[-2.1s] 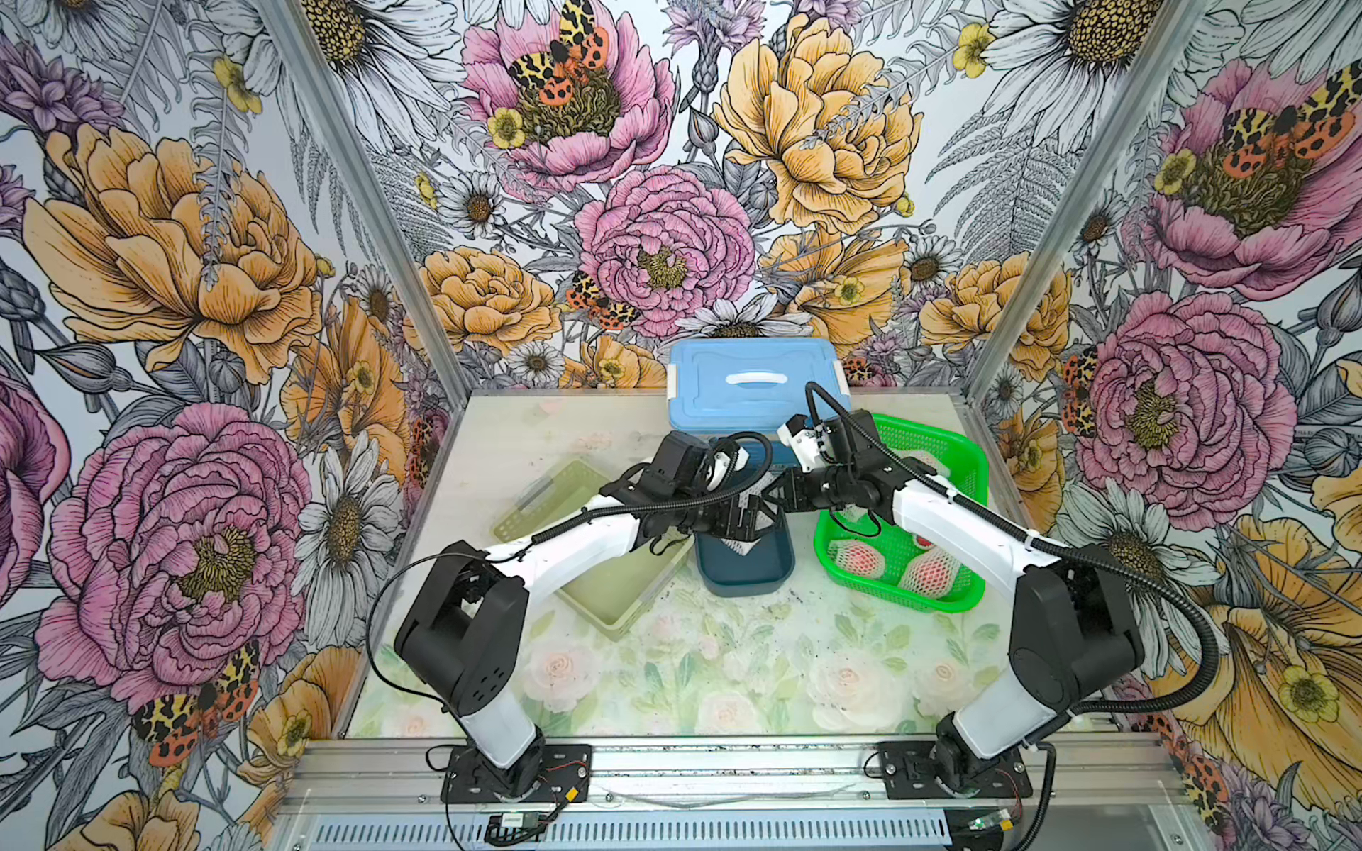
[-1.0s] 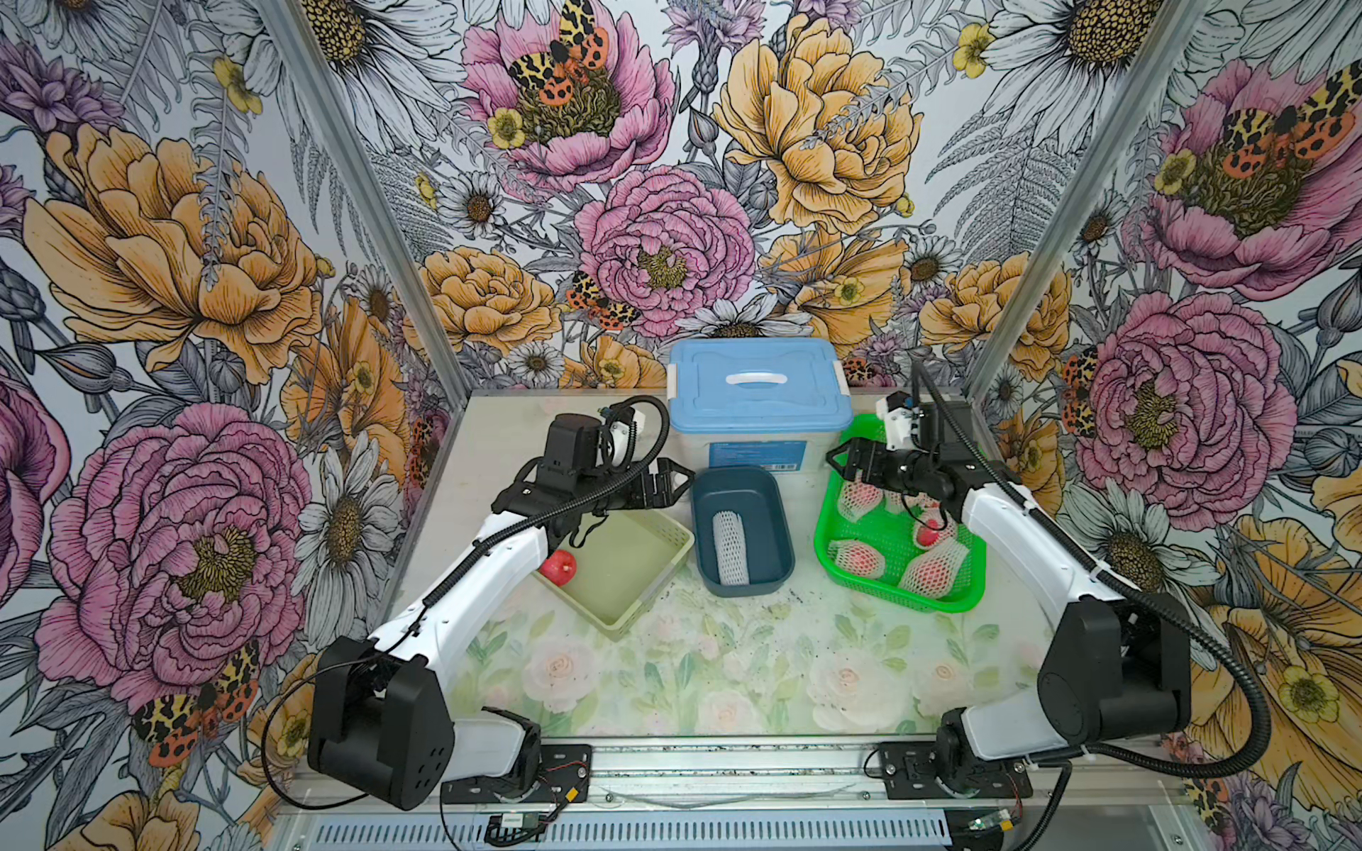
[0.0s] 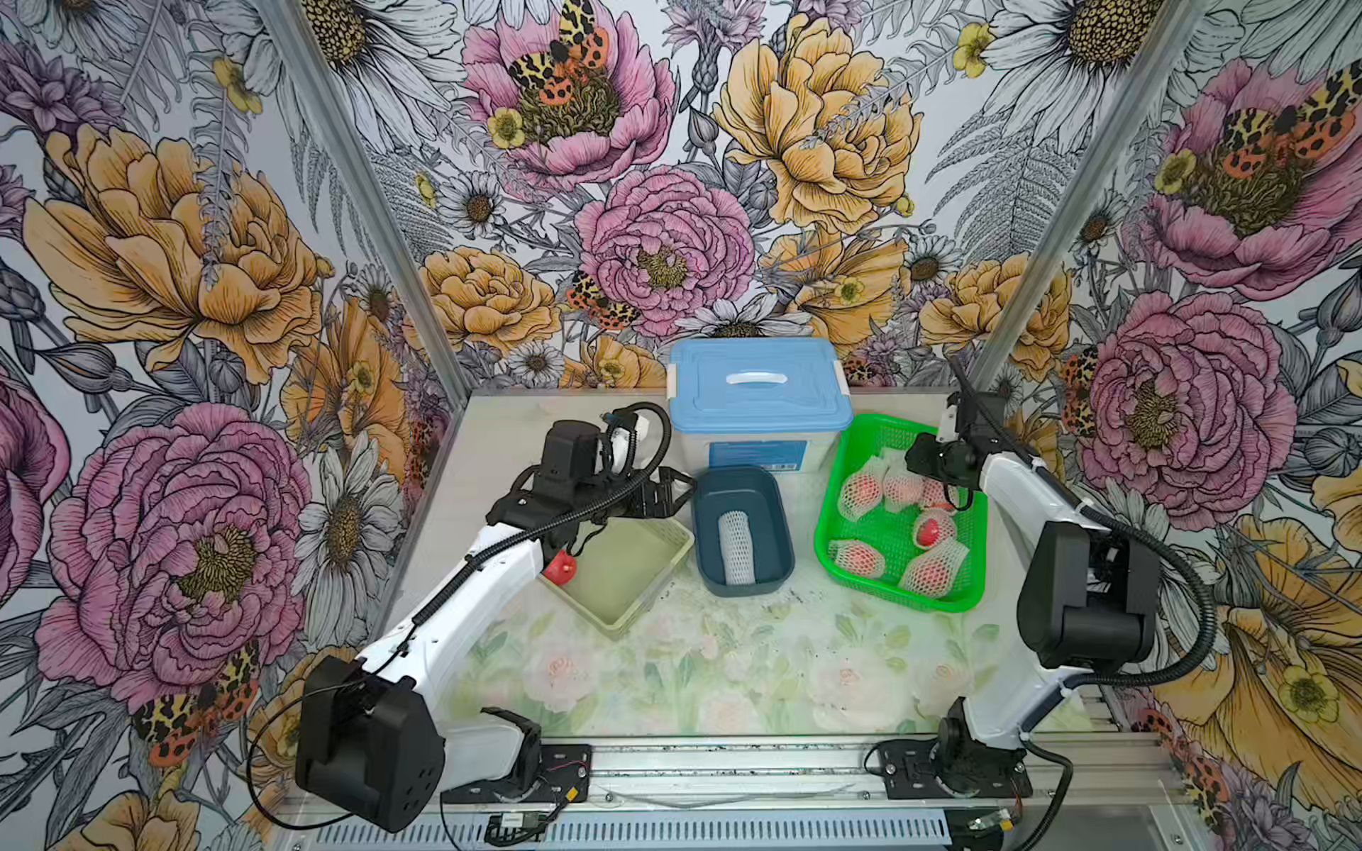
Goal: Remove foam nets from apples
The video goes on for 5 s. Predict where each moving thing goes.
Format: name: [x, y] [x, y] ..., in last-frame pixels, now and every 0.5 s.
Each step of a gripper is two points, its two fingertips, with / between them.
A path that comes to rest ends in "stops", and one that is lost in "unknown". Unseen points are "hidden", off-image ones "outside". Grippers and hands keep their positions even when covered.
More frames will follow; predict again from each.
red apple: [902, 487] [900, 483] [856, 491] [799, 505] [800, 488] [792, 475] [794, 466] [780, 480] [776, 487] [764, 484] [747, 477]
white foam net: [905, 481] [901, 477] [857, 484] [800, 497] [798, 481] [789, 470] [796, 460] [783, 471] [779, 478] [765, 471] [747, 460]
robot's left gripper: [657, 487]/[697, 487] [673, 492]/[712, 496] [750, 484]/[787, 513] [761, 486]/[788, 532] [774, 490]/[799, 546] [742, 472]/[783, 529] [716, 472]/[760, 534] [741, 455]/[782, 522] [762, 467]/[788, 515] [758, 473]/[781, 514] [740, 467]/[764, 503]
robot's right gripper: [907, 455]/[927, 462] [903, 460]/[904, 460] [861, 451]/[862, 451] [798, 471]/[799, 471] [788, 460]/[788, 460] [785, 459]/[785, 459] [811, 429]/[811, 429] [797, 440]/[797, 440] [777, 451]/[777, 451] [783, 443]/[782, 443] [760, 486]/[773, 472]

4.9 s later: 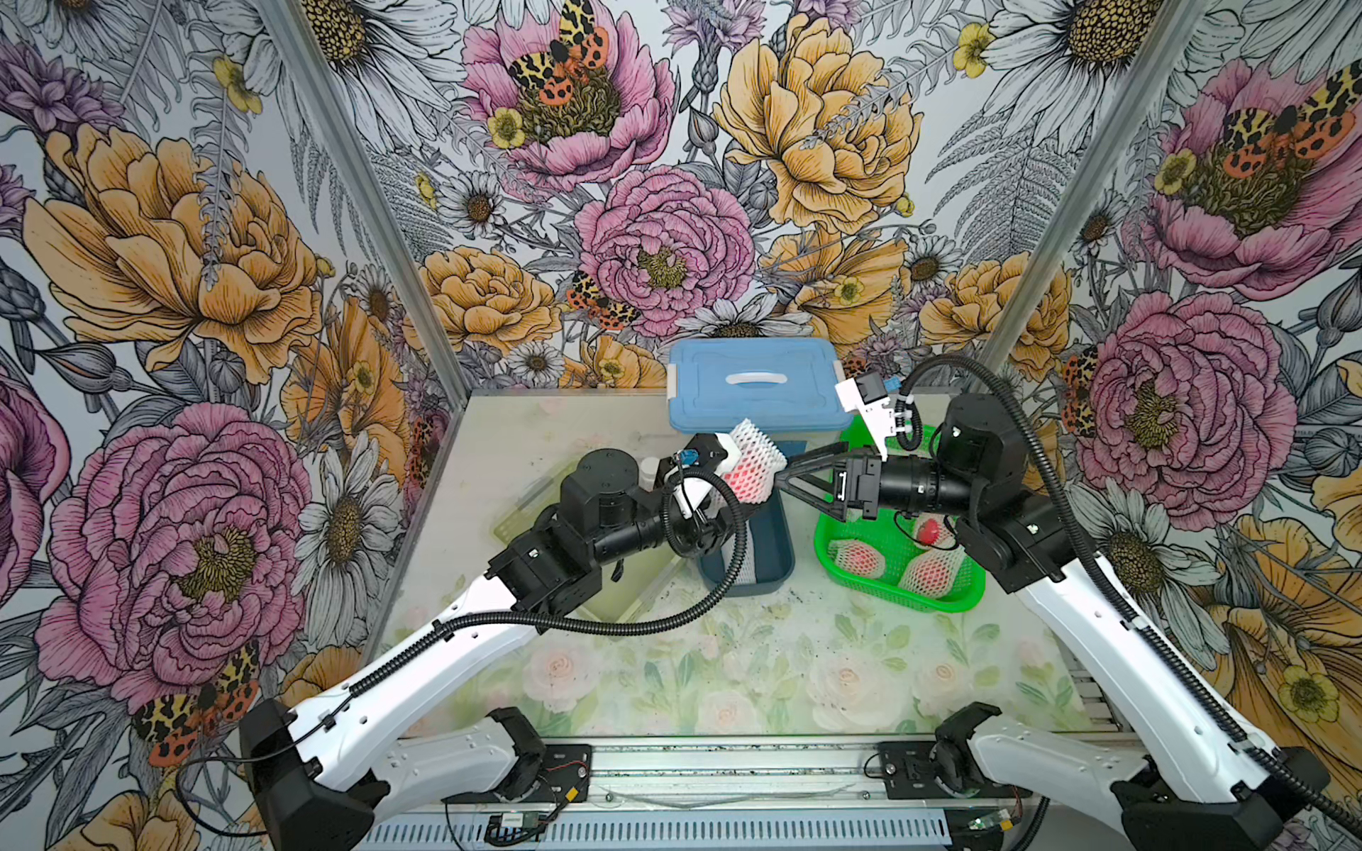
robot's left gripper: [738, 465]/[762, 501] [734, 466]/[759, 500] [734, 469]/[771, 525] [746, 470]/[769, 508] [747, 477]/[766, 508] [748, 478]/[768, 512] [743, 470]/[775, 527] [752, 484]/[764, 504] [759, 493]/[760, 495] [766, 502]/[767, 505] [749, 468]/[782, 530]

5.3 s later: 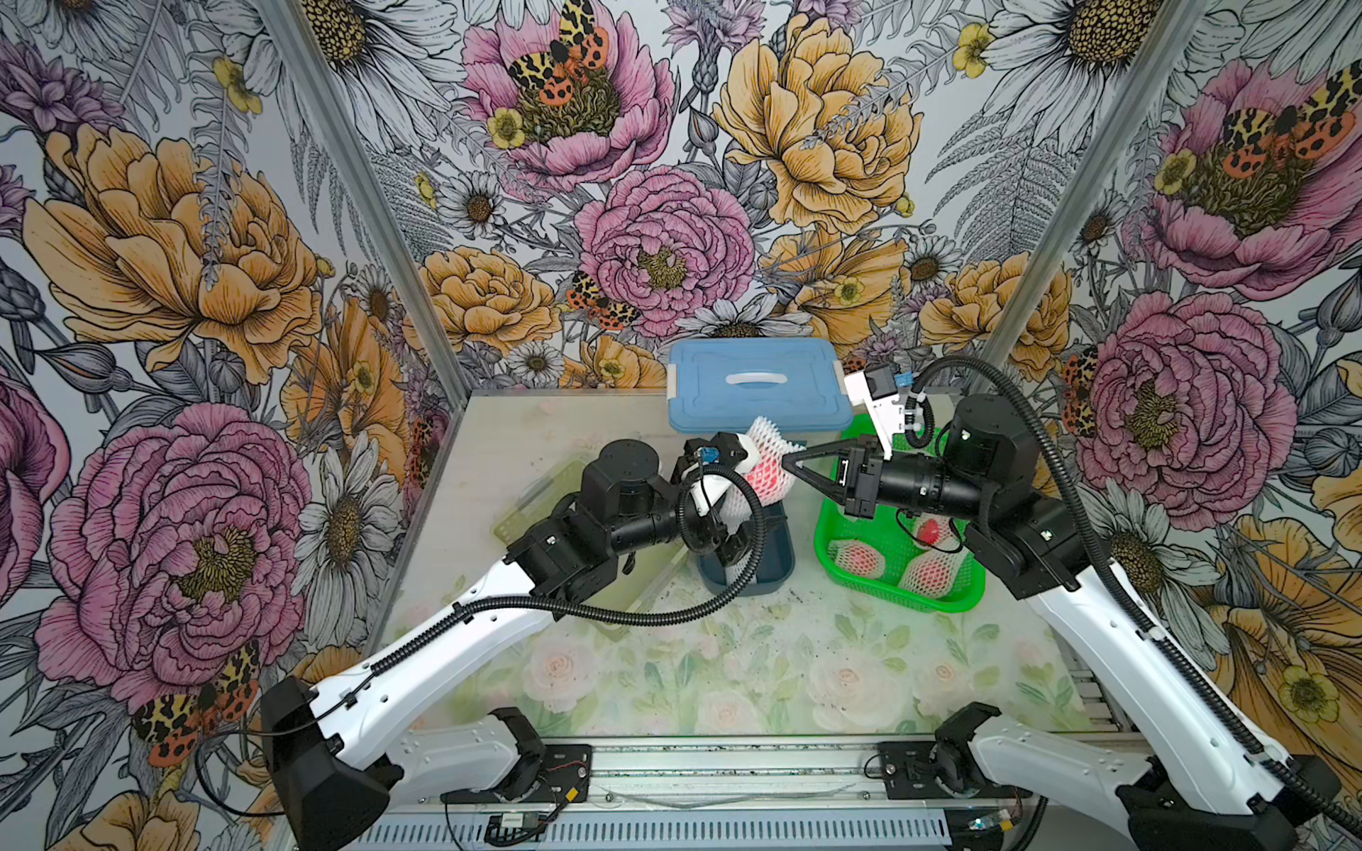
red apple: [766, 477] [766, 474] [766, 470] [765, 469] [766, 471] [768, 469] [770, 454] [771, 446] [772, 454] [776, 483] [783, 511]
white foam net: [762, 464] [762, 461] [762, 458] [761, 460] [762, 464] [763, 463] [764, 454] [765, 450] [764, 461] [769, 488] [778, 514]
robot's left gripper: [749, 458]/[783, 519] [757, 478]/[770, 499] [763, 489]/[763, 490] [762, 490]/[763, 491] [755, 475]/[781, 519] [751, 452]/[787, 510] [761, 465]/[775, 486] [765, 474]/[766, 475] [766, 487]/[767, 488] [770, 505]/[770, 507] [768, 534]/[768, 536]
robot's right gripper: [783, 460]/[783, 460] [781, 463]/[787, 457] [787, 465]/[796, 453] [780, 468]/[789, 456] [785, 457]/[786, 456] [786, 457]/[787, 457] [790, 459]/[791, 458] [793, 469]/[812, 446] [774, 472]/[797, 449] [798, 460]/[817, 442] [804, 520]/[816, 498]

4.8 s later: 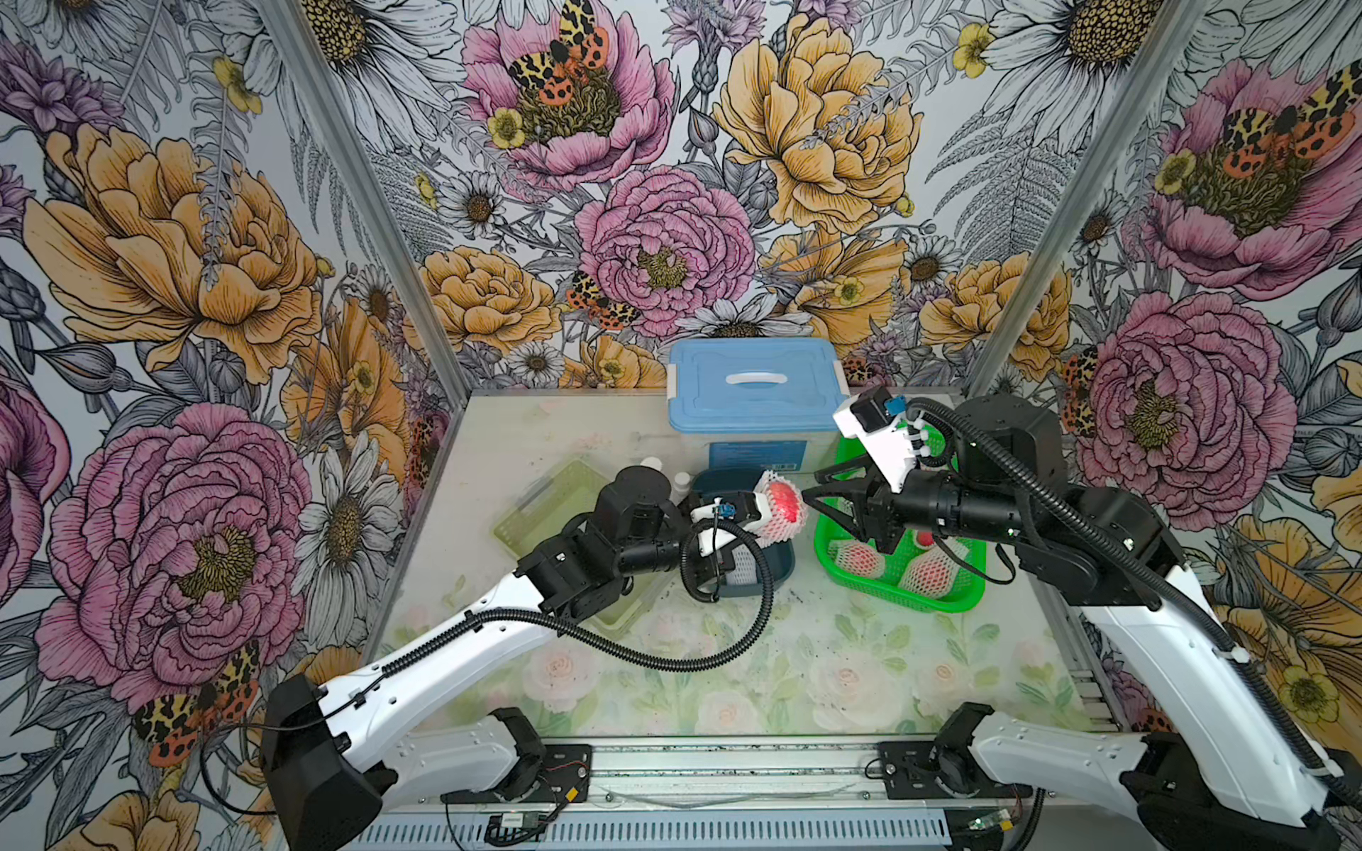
robot's right gripper: [804, 496]/[817, 478] [794, 537]/[805, 513] [798, 526]/[810, 500] [781, 542]/[794, 511] [793, 530]/[810, 498] [799, 524]/[816, 492] [784, 534]/[799, 500] stops

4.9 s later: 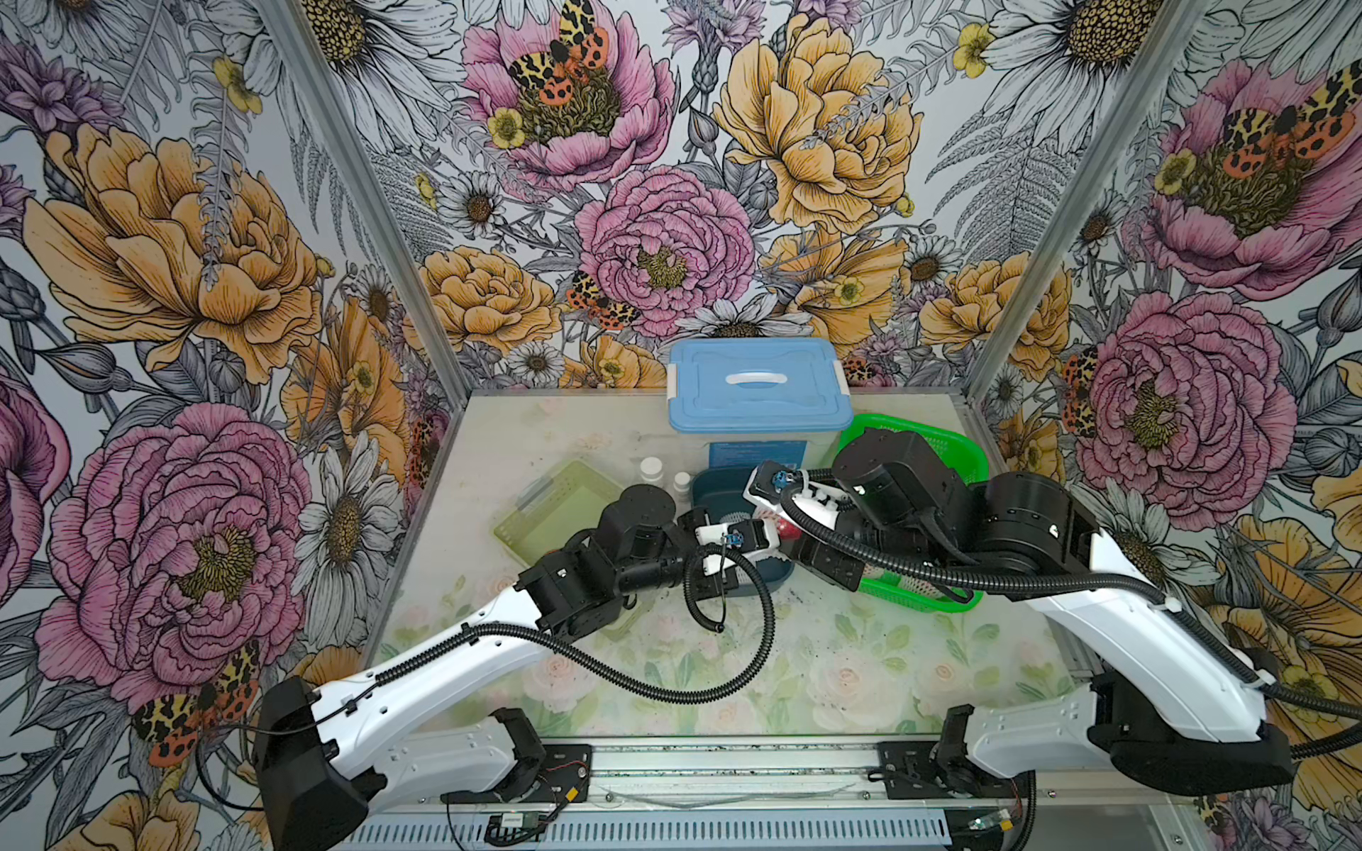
red apple: [783, 521] [783, 521] [780, 518] [778, 509] [806, 497] [826, 480] [833, 452] [797, 455] [698, 493] [614, 527] [609, 548]
white foam net: [777, 528] [777, 525] [774, 522] [770, 514] [782, 507] [785, 497] [753, 464] [661, 421] [542, 407] [530, 424] [536, 427]
robot's left gripper: [767, 541]/[768, 543] [767, 541]/[767, 542] [765, 539]/[765, 541] [760, 533]/[761, 535] [767, 526]/[768, 528] [768, 524]/[769, 526] [746, 494]/[746, 496] [662, 441]/[663, 442] [561, 436]/[563, 436] [550, 454]/[551, 455] [558, 456]/[559, 457]
robot's right gripper: [776, 544]/[792, 505] [780, 545]/[799, 502] [774, 543]/[797, 497] [769, 527]/[792, 488] [796, 511]/[822, 477] [806, 505]/[830, 477] [828, 466]/[849, 439] [798, 460]/[821, 441] [686, 504]/[710, 488] [599, 532]/[623, 515] [596, 555]/[623, 539]

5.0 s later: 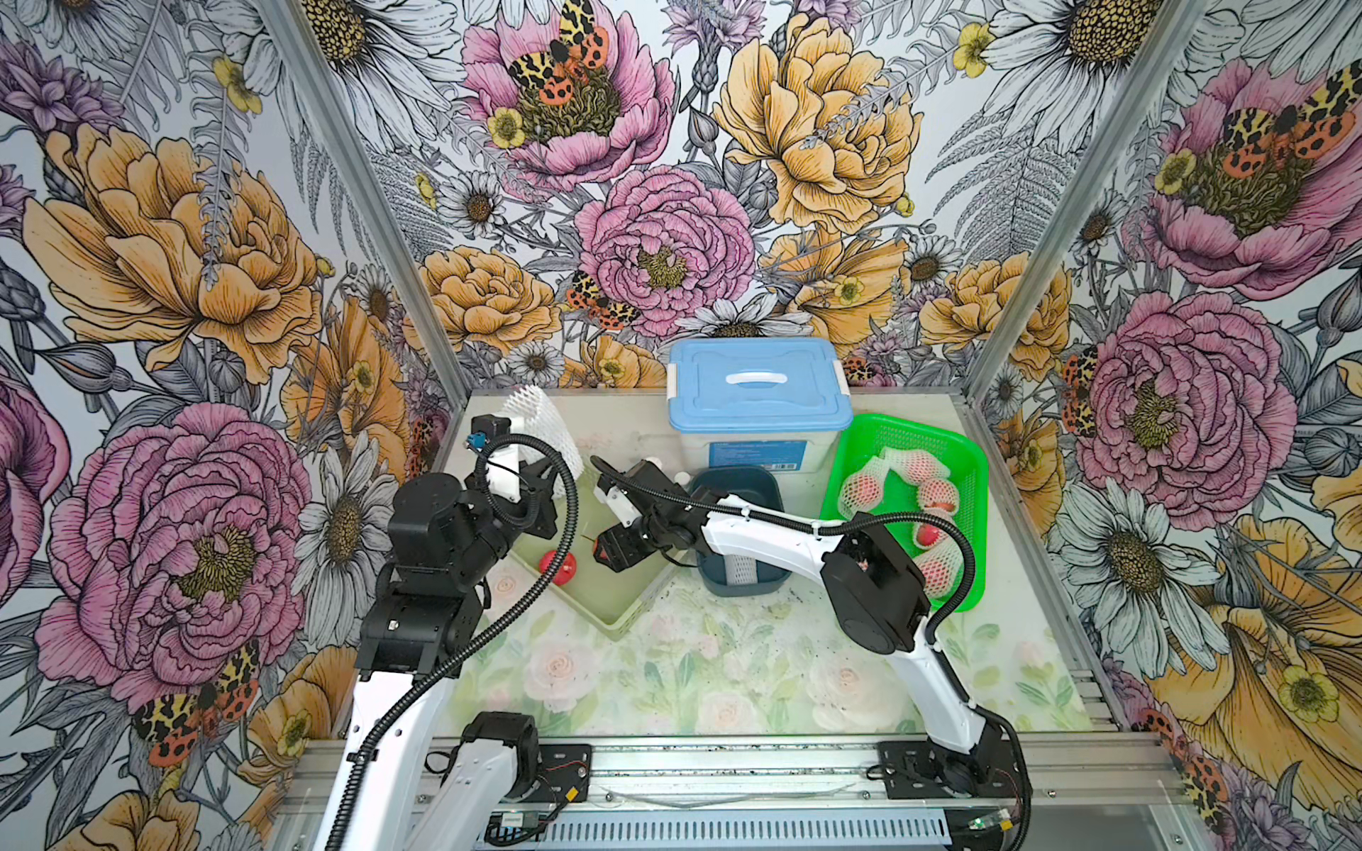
white foam net: [536, 428] [543, 430] [577, 432] [689, 474] [751, 496] [747, 491] [747, 505] [738, 526] [722, 538] stops
robot's left gripper: [558, 457]/[560, 457] [561, 458]/[563, 458] [592, 454]/[594, 455] [702, 492]/[703, 493] [760, 517]/[761, 518] [744, 505]/[752, 512] [679, 480]/[715, 503] [634, 471]/[675, 490] [641, 477]/[681, 494] [680, 488]/[721, 506] [695, 487]/[742, 507]
robot's right gripper: [596, 556]/[623, 540] [594, 560]/[625, 541] [647, 479]/[690, 461] [772, 481]/[806, 475] [770, 488]/[777, 486] [770, 476]/[770, 476] [769, 482]/[769, 482] [738, 520]/[740, 521] [743, 506]/[777, 511] [840, 456]/[884, 473] [871, 470]/[912, 496]

